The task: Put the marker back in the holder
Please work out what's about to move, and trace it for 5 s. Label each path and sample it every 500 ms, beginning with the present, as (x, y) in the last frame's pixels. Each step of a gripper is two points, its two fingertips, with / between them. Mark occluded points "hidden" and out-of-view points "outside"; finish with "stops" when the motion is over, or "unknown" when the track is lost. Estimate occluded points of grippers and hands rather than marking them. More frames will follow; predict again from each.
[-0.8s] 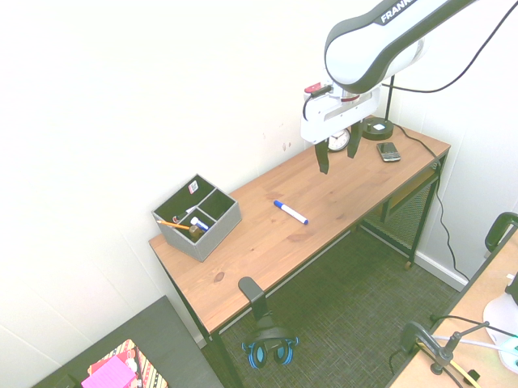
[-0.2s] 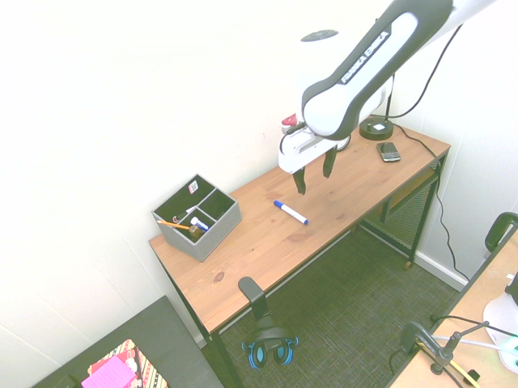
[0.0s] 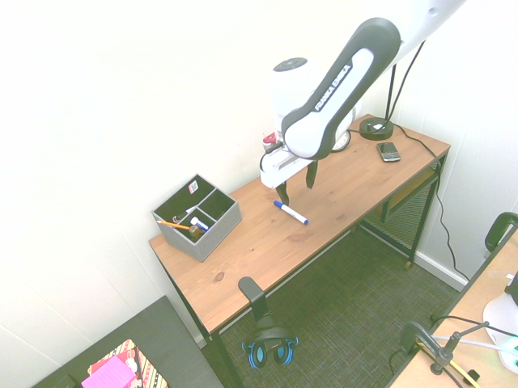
white marker with blue cap: (291, 212) (291, 212) (290, 213) (288, 216) (277, 215) (258, 211) (239, 206) (224, 200) (217, 196) stops
robot gripper with black fingers: (287, 205)/(310, 188) (271, 215)/(292, 198) (265, 218)/(282, 203) (268, 215)/(278, 206) (260, 210)/(266, 205) (241, 205)/(246, 200) (222, 199)/(227, 195) (208, 190)/(213, 186) (203, 183)/(209, 179) stops

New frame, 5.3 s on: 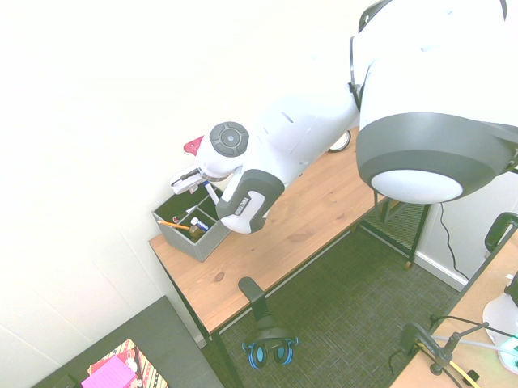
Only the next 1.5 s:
robot gripper with black fingers: (202, 183)/(208, 179) (199, 189)/(213, 180) (208, 187)/(232, 171) (258, 170)/(282, 152)

